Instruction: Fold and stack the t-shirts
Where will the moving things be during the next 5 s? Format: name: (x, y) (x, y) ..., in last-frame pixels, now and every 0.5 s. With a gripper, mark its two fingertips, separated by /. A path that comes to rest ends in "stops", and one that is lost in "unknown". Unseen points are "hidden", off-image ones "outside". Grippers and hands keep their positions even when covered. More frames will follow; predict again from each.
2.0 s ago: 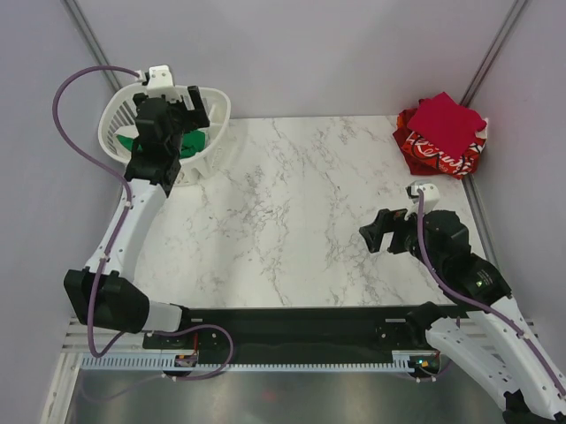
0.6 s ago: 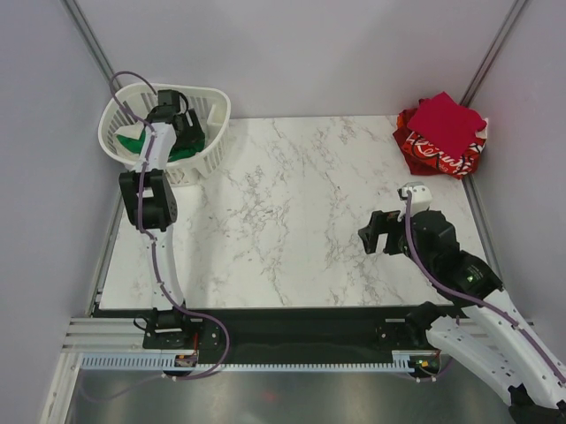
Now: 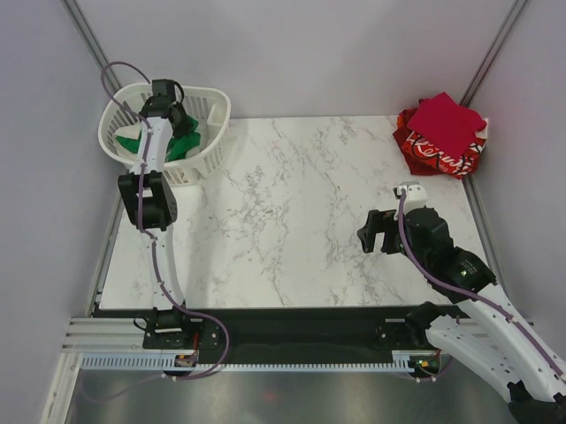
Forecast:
green t-shirt: (166, 140) (248, 52) (295, 192) (305, 223) stops
cream t-shirt: (162, 141) (225, 127) (241, 149) (245, 156) (247, 159) (215, 134) (131, 96) (124, 139) stops
robot's left gripper: (188, 132)/(188, 132) (231, 21)/(242, 23) (209, 154)/(241, 159) (224, 171)/(253, 175) (237, 152)/(248, 152) (218, 102)/(218, 102) (127, 86)/(154, 70) (214, 134)/(243, 130) (220, 205)/(245, 202) (214, 197)/(237, 193) (214, 195)/(237, 191)

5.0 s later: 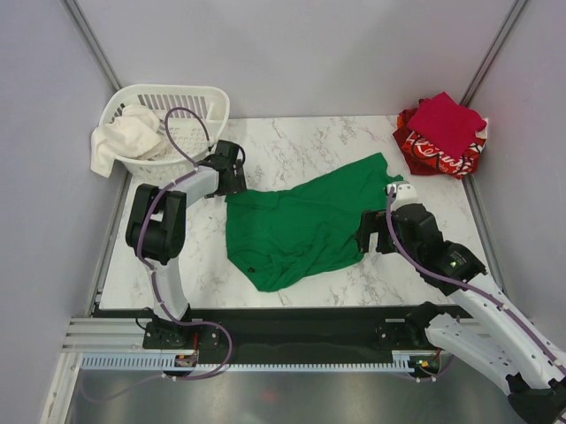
robot's left gripper: (214, 195)/(237, 191) (231, 204)/(246, 202) (239, 204)/(242, 203) (233, 168)/(236, 167) (232, 177)/(239, 177) (257, 198)/(266, 199) (255, 195)/(264, 196) (257, 197)/(257, 197) (246, 160)/(246, 160) (228, 241)/(228, 241) (237, 259)/(237, 259)
robot's right gripper: (355, 234)/(385, 230) (355, 234)/(384, 230) (355, 234)/(385, 229) (355, 234)/(385, 229) (355, 234)/(385, 230) (355, 234)/(384, 230) (355, 234)/(384, 230) (355, 234)/(384, 230) (352, 237)/(382, 232) (332, 182)/(363, 180) (290, 160)/(314, 156)

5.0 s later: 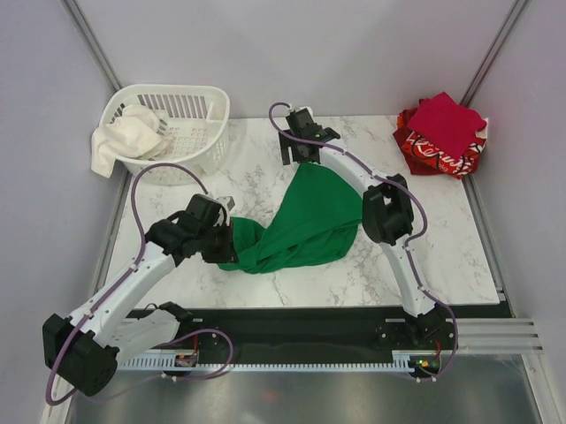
green t-shirt: (303, 225) (303, 226) (303, 227) (295, 199) (329, 214) (333, 260) (339, 232) (341, 205) (341, 202) (337, 203) (329, 216)
robot's left gripper: (237, 260)/(237, 260) (239, 259)/(239, 259) (239, 259)/(239, 259) (218, 196)/(218, 196) (150, 237)/(150, 237) (179, 231)/(179, 231) (237, 115)/(255, 110) (245, 127)/(270, 128) (265, 225)/(289, 225) (270, 228)/(294, 227) (243, 262)/(268, 260)
robot's right gripper: (290, 160)/(314, 156) (298, 167)/(313, 164) (307, 166)/(307, 166) (367, 92)/(367, 92) (532, 181)/(532, 181) (543, 142)/(543, 142) (388, 148)/(415, 149) (388, 125)/(422, 131) (348, 203)/(375, 206) (336, 230)/(362, 231) (321, 263)/(346, 261)

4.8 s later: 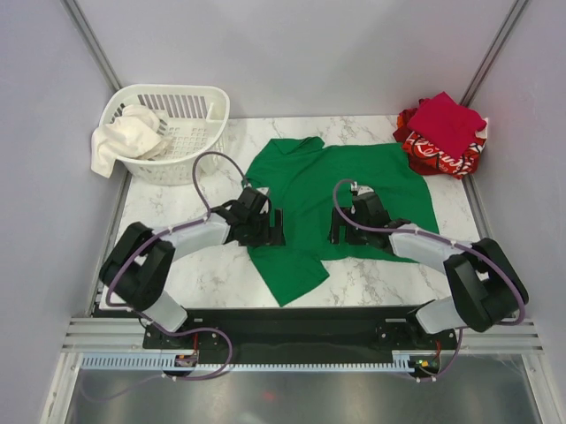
green t-shirt: (334, 208) (322, 227) stops
robot's left gripper: (260, 244)/(284, 243) (236, 263)/(261, 261) (217, 244)/(242, 247) (193, 244)/(216, 246) (191, 242)/(215, 240) stops
robot's right gripper: (329, 238)/(355, 238) (322, 278)/(348, 275) (263, 175)/(288, 170) (278, 158)/(289, 154) (271, 154)/(282, 150) (274, 160)/(281, 158) (275, 159)/(279, 158) (277, 158)/(277, 158) (278, 153)/(278, 153) (276, 151)/(291, 147) (280, 150)/(281, 150)

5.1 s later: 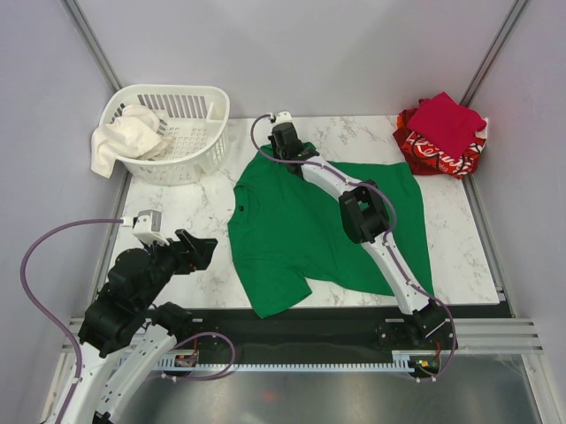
robot's left gripper: (191, 241)/(215, 238) (191, 241)/(215, 238) (190, 241)/(214, 237) (189, 240)/(213, 237) (188, 240)/(212, 236) (187, 239)/(211, 235) (190, 239)/(214, 235) (215, 225)/(239, 220) (248, 242)/(271, 242) (273, 207)/(291, 206) (271, 233)/(287, 229)
robot's right gripper: (280, 150)/(280, 150) (261, 129)/(284, 122) (272, 140)/(288, 135) (265, 146)/(265, 146) (268, 149)/(268, 149) (277, 136)/(277, 136) (343, 86)/(363, 90) (338, 118)/(367, 120) (339, 197)/(359, 197) (291, 145)/(291, 145) (288, 153)/(288, 153)

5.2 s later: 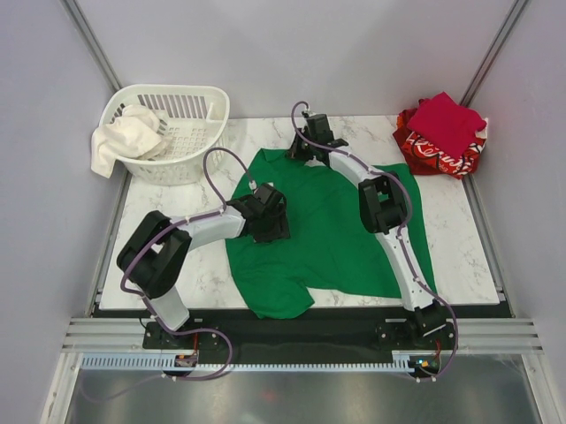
green t-shirt: (321, 232) (321, 232) (321, 233) (321, 233) (322, 234) (323, 233) (324, 232) (324, 232) (324, 232) (319, 224) (312, 210)
robot's left gripper: (271, 240)/(289, 236) (273, 241)/(290, 238) (272, 248)/(290, 246) (272, 249)/(291, 248) (272, 251)/(290, 251) (272, 251)/(290, 251) (272, 251)/(290, 251) (271, 242)/(293, 242) (266, 171)/(288, 168) (271, 183)/(290, 181) (254, 165)/(272, 159)
robot's right gripper: (288, 156)/(288, 156) (284, 154)/(284, 154) (296, 122)/(296, 122) (278, 110)/(278, 110) (264, 170)/(264, 170) (271, 158)/(271, 158) (291, 112)/(293, 113) (315, 90)/(336, 96) (351, 160)/(375, 164) (352, 180)/(368, 184) (341, 151)/(357, 155)

